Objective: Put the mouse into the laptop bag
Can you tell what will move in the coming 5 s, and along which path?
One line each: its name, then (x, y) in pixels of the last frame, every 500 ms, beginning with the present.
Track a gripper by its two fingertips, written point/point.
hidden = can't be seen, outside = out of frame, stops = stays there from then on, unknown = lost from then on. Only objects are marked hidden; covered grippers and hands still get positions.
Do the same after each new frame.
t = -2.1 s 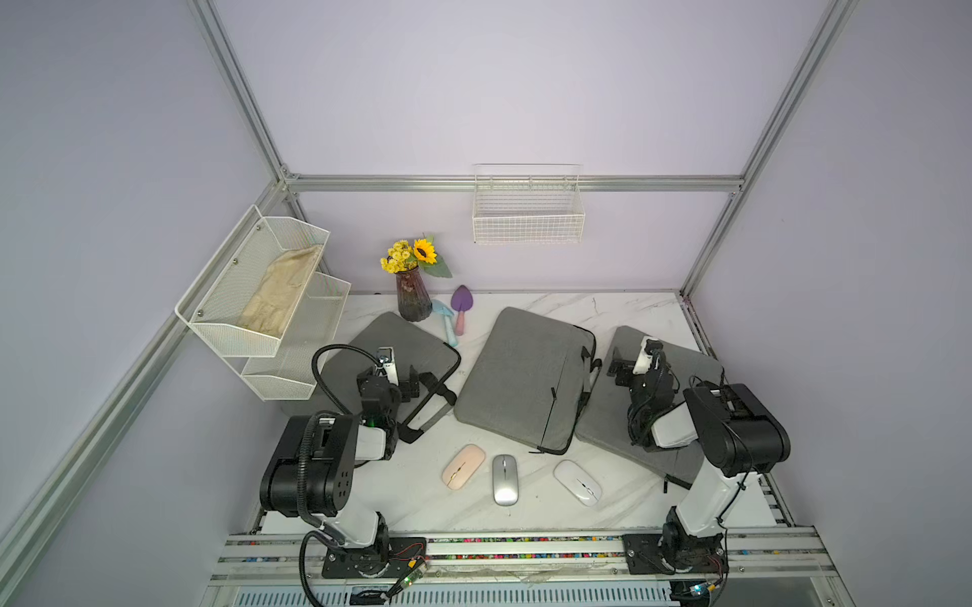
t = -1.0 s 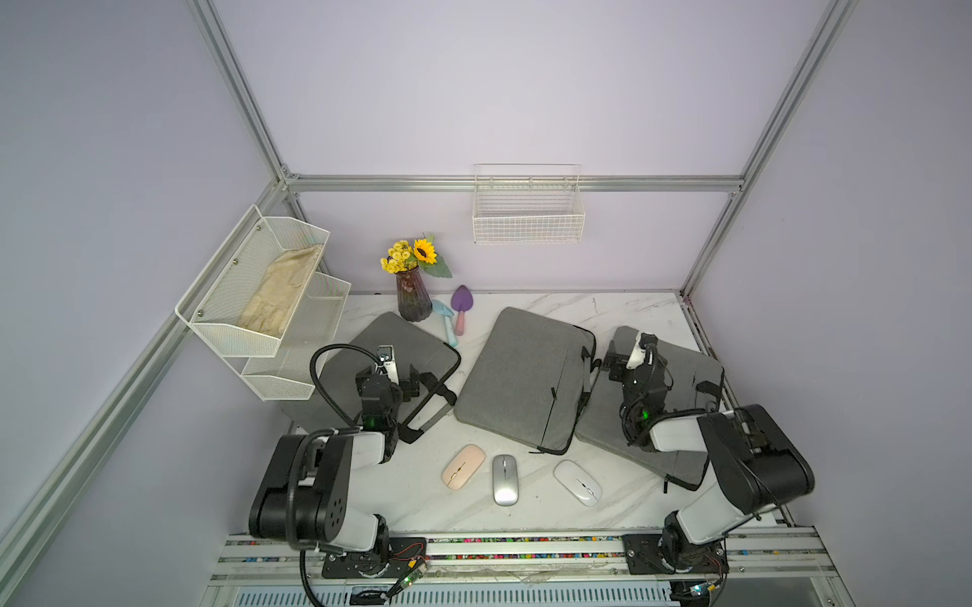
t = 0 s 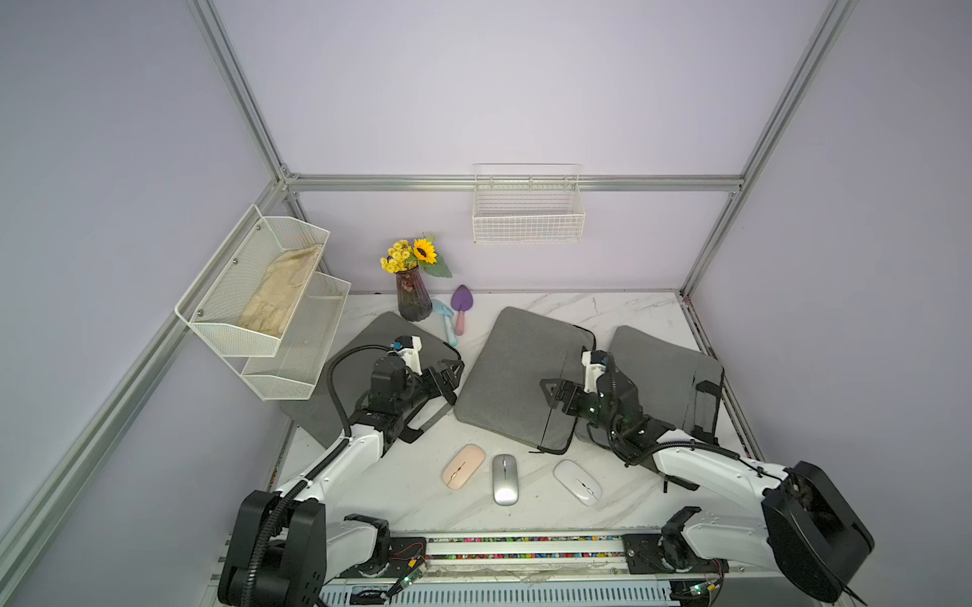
plain grey laptop bag: (650, 404) (650, 404) (650, 404) (650, 404) (650, 404) (658, 401) (671, 398) stops
robot's left gripper: (437, 375)/(463, 365) (464, 410)/(494, 404) (464, 406)/(495, 400) (463, 403)/(495, 398) (455, 398)/(489, 393) (442, 391)/(477, 386) (436, 400)/(470, 391) (430, 423)/(458, 406) (431, 429)/(459, 411) stops
robot's right gripper: (543, 382)/(568, 387) (529, 403)/(556, 410) (556, 409)/(587, 422) (590, 399)/(613, 417) (577, 405)/(580, 407) (574, 418)/(574, 418) (594, 429)/(605, 437) (543, 436)/(559, 442) (508, 453)/(525, 460) (517, 445)/(535, 455) (522, 439)/(541, 449)

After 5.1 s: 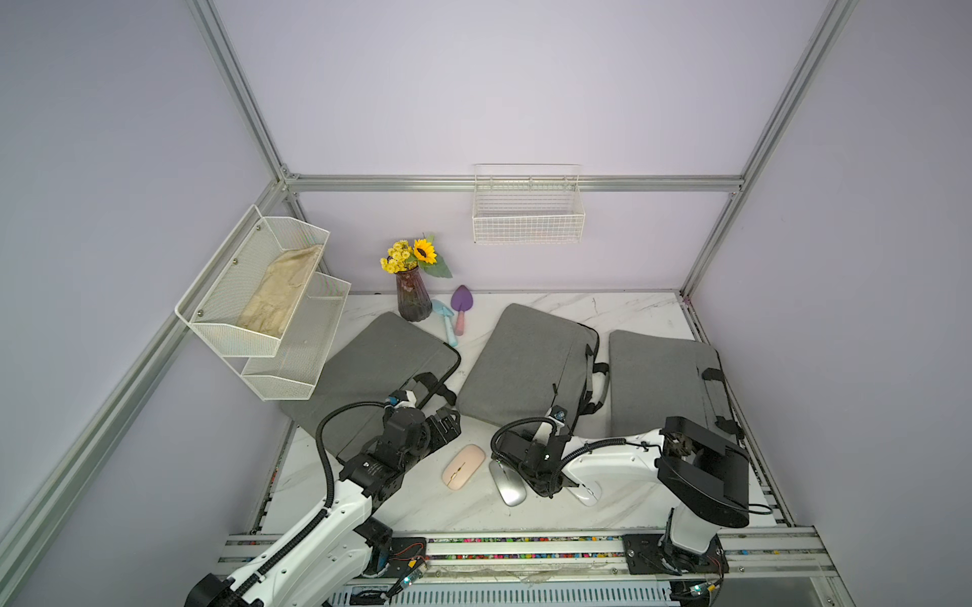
grey laptop bag with zip pocket: (528, 373) (528, 370) (528, 367) (528, 363) (527, 357) (527, 352) (525, 359) (524, 365) (529, 363) stops
robot's left gripper: (429, 434)/(458, 415) (429, 434)/(458, 415) (429, 435)/(458, 416) (430, 435)/(459, 416) (438, 440)/(467, 422) (443, 440)/(472, 422) (471, 435)/(501, 420) (489, 424)/(511, 411) (494, 412)/(497, 410) (492, 401)/(494, 400) (475, 386)/(503, 371)
robot's right gripper: (525, 440)/(542, 448) (537, 438)/(541, 439) (540, 437)/(551, 442) (537, 434)/(556, 442) (535, 422)/(557, 432) (547, 422)/(547, 422) (516, 435)/(517, 436) (508, 440)/(509, 440) (510, 442)/(511, 442) (511, 442)/(511, 442) (492, 437)/(493, 437)

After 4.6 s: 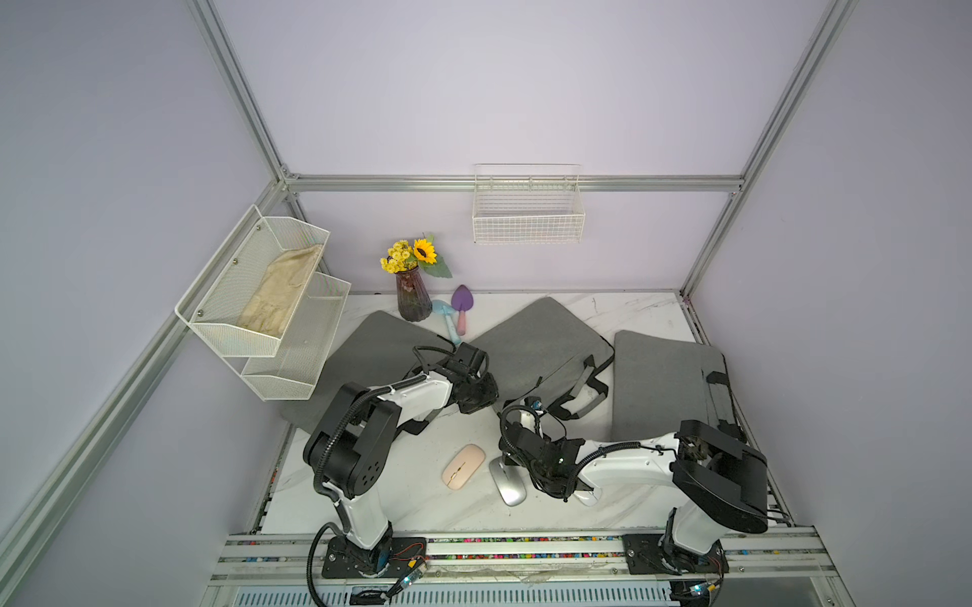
robot's left gripper: (493, 398)/(494, 397) (475, 393)/(503, 377) (471, 405)/(497, 385) (467, 428)/(493, 407) (479, 420)/(483, 417) (474, 410)/(475, 410) (474, 396)/(474, 396) (469, 389)/(469, 389) (446, 381)/(472, 360) (464, 399)/(491, 377) (451, 409)/(474, 382)
robot's right gripper: (509, 439)/(510, 439) (490, 435)/(491, 435) (484, 436)/(485, 436) (479, 430)/(479, 430) (478, 432)/(478, 432) (500, 430)/(500, 430) (508, 420)/(508, 420) (505, 413)/(505, 413) (488, 397)/(489, 397) stops

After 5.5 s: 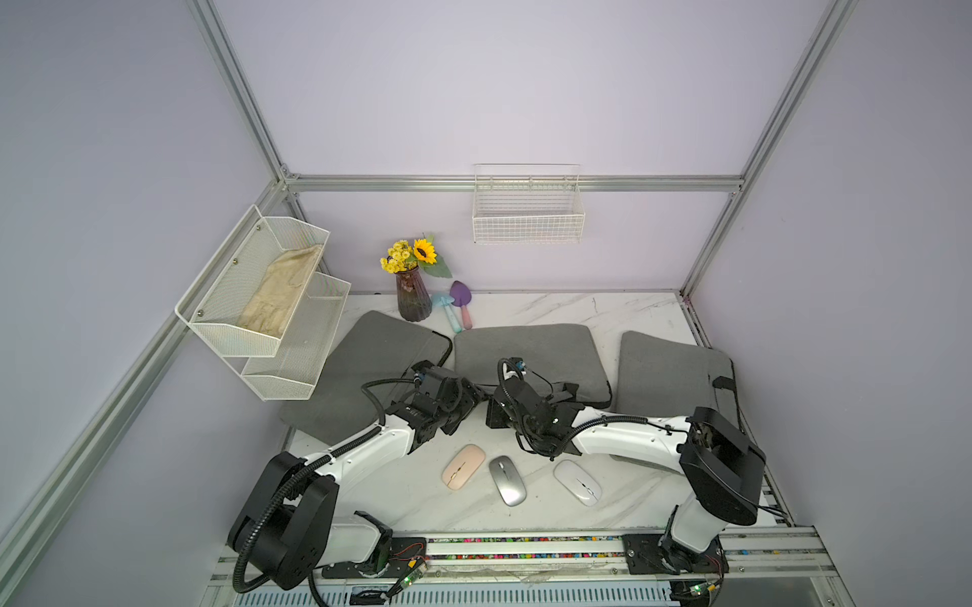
robot's left gripper: (463, 414)/(482, 391) (461, 415)/(484, 388) (472, 400)/(474, 398) (464, 395)/(467, 392) (461, 369)/(464, 366) (451, 358)/(476, 337) (455, 402)/(481, 379) (487, 407)/(494, 401) (496, 386)/(498, 384) (483, 376)/(499, 364) (476, 403)/(503, 382)
robot's right gripper: (488, 403)/(489, 403) (488, 412)/(489, 412) (485, 422)/(486, 422) (524, 429)/(525, 429) (532, 429)/(533, 429) (506, 437)/(507, 437) (490, 420)/(490, 420) (496, 424)/(497, 424) (521, 438)/(522, 438) (518, 439)/(518, 440) (498, 435)/(499, 435)

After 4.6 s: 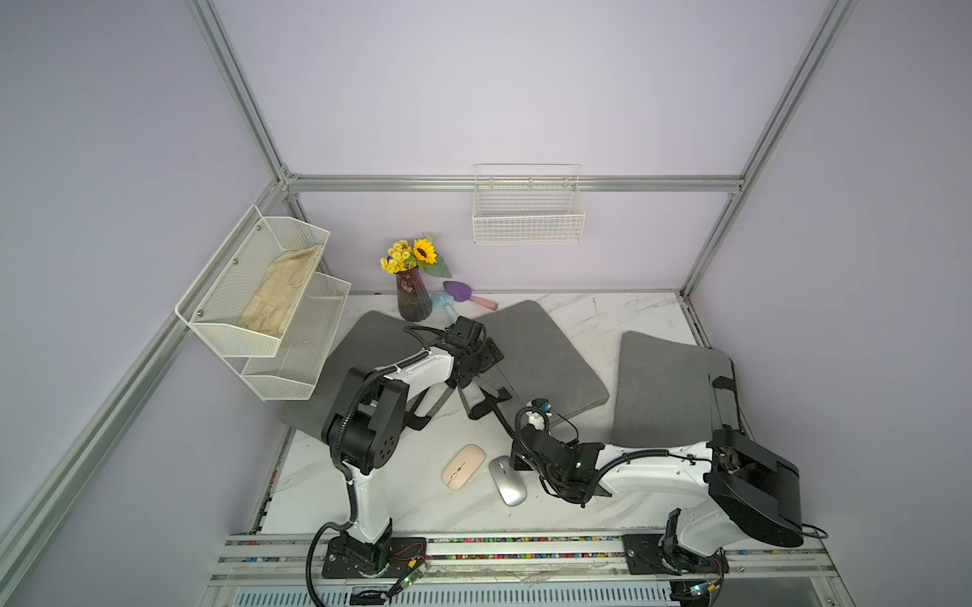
robot's left gripper: (475, 375)/(501, 355) (479, 409)/(506, 389) (502, 415)/(504, 414) (508, 408)/(509, 407) (501, 412)/(530, 394) (471, 396)/(500, 381) (468, 389)/(496, 377) (484, 379)/(507, 369) (496, 377)/(500, 375) (500, 362)/(501, 362) (506, 355)/(507, 354)
robot's right gripper: (515, 442)/(515, 442) (497, 434)/(498, 434) (504, 436)/(505, 436) (531, 433)/(532, 433) (560, 411)/(573, 417) (546, 409)/(578, 419) (543, 451)/(578, 456) (550, 479)/(585, 481) (545, 491)/(578, 490) (546, 493)/(571, 491) (538, 486)/(559, 485)

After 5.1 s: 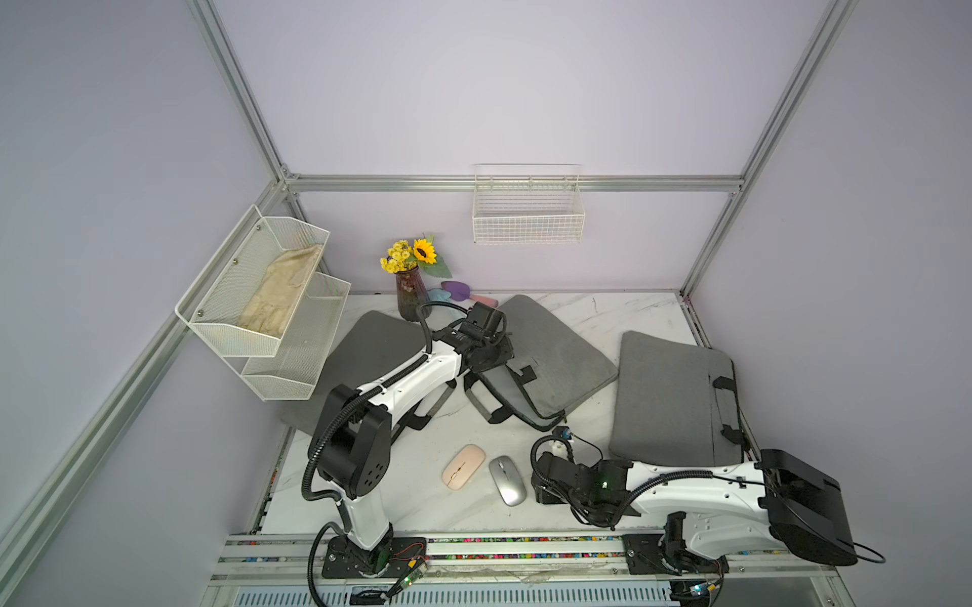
robot's right gripper: (534, 479)/(555, 478) (498, 411)/(517, 411) (496, 399)/(516, 397) (504, 399)/(529, 399) (493, 418)/(507, 417) (486, 428)/(497, 428) (481, 427)/(493, 427) (488, 418)/(496, 418) (513, 417)/(522, 418) (505, 408)/(520, 409) (495, 395)/(507, 396)

